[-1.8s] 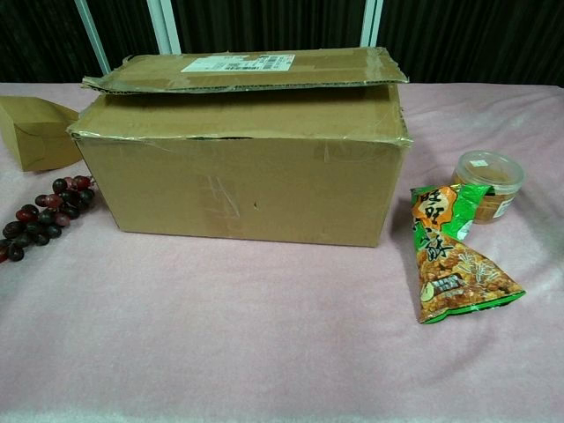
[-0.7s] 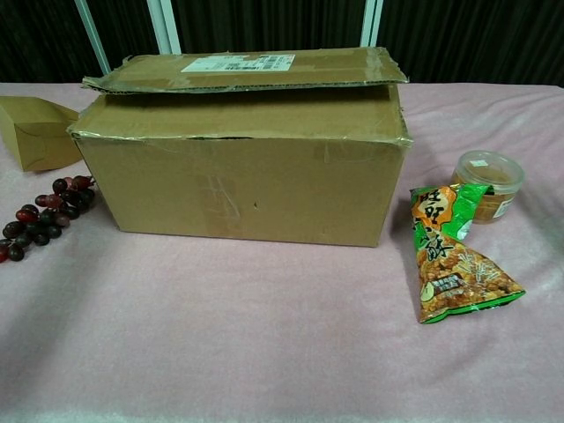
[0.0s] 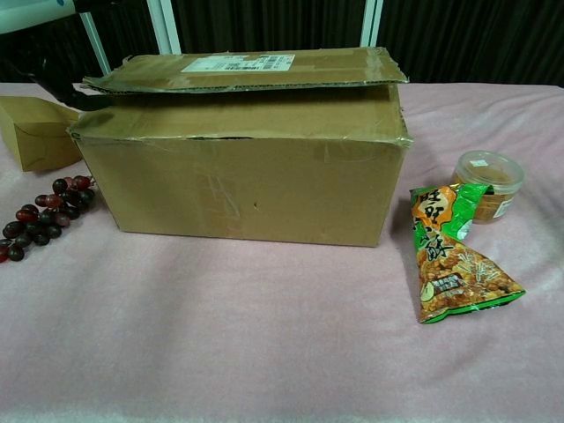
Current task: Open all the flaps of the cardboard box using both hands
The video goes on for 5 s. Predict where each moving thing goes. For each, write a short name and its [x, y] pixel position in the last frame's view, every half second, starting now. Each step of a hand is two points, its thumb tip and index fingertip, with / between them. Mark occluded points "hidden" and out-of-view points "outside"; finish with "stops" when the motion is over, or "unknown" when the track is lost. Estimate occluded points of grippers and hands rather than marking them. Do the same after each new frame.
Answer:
left robot hand: [111, 100]/[132, 62] [139, 64]/[159, 31] outside outside outside outside outside outside outside outside outside
right robot hand: outside outside outside outside outside outside outside [367, 41]/[345, 34] [362, 47]/[343, 43] [356, 54]/[338, 53] [350, 59]/[332, 57]

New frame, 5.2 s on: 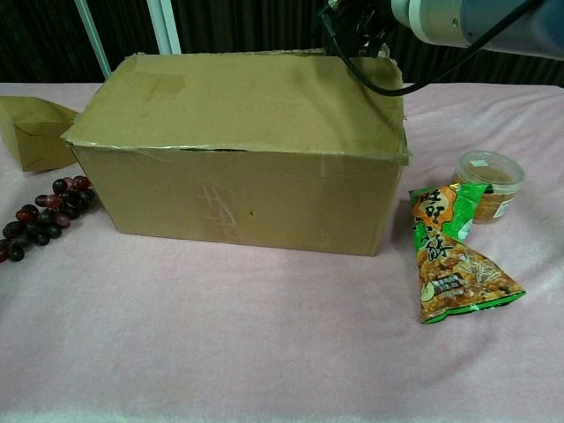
cardboard box: [240, 153] [222, 149] [208, 148] [198, 149] [196, 150] [198, 173] [199, 185] stops
left robot hand: outside outside outside outside outside outside outside outside [172, 37]/[234, 49] [218, 71]/[260, 102] [217, 101]/[213, 130]
right robot hand: [347, 60]/[330, 58] outside outside outside outside [258, 55]/[216, 41] outside outside outside outside outside

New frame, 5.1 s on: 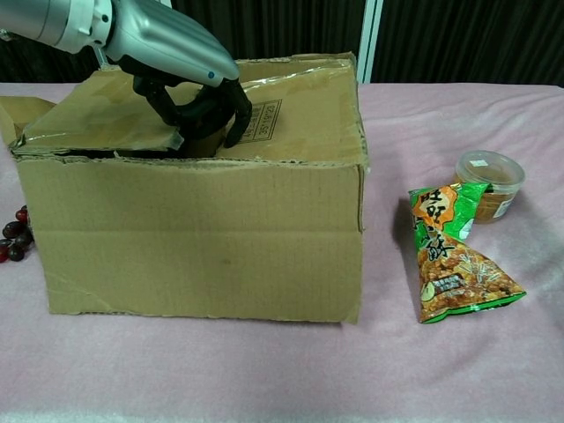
cardboard box: [197, 185] [179, 186] stops
left robot hand: [214, 107]/[199, 134] [180, 67]/[160, 95] outside outside outside outside outside outside outside outside outside
right robot hand: outside outside outside outside outside outside [501, 28]/[476, 19] [284, 58]/[241, 69] [201, 93]/[189, 124] [189, 111]/[178, 135] [194, 123]/[189, 143]

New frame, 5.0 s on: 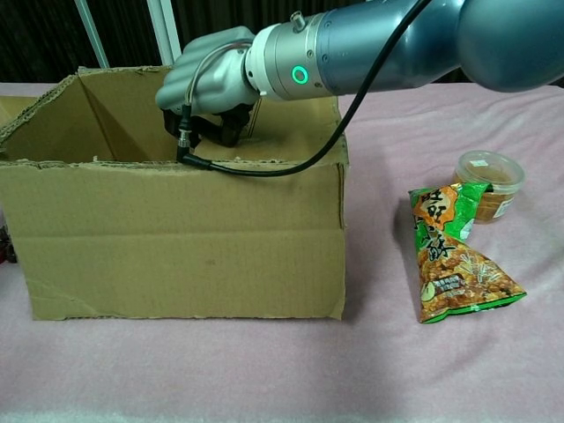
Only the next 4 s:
cardboard box: [176, 186] [176, 186] [178, 184] [178, 182] [178, 182] [179, 182] [183, 182] [194, 185] [190, 186]
right robot hand: [194, 123]/[189, 143] [196, 103]/[181, 108] [220, 61]/[194, 63] [242, 21]/[211, 18] outside outside outside outside outside

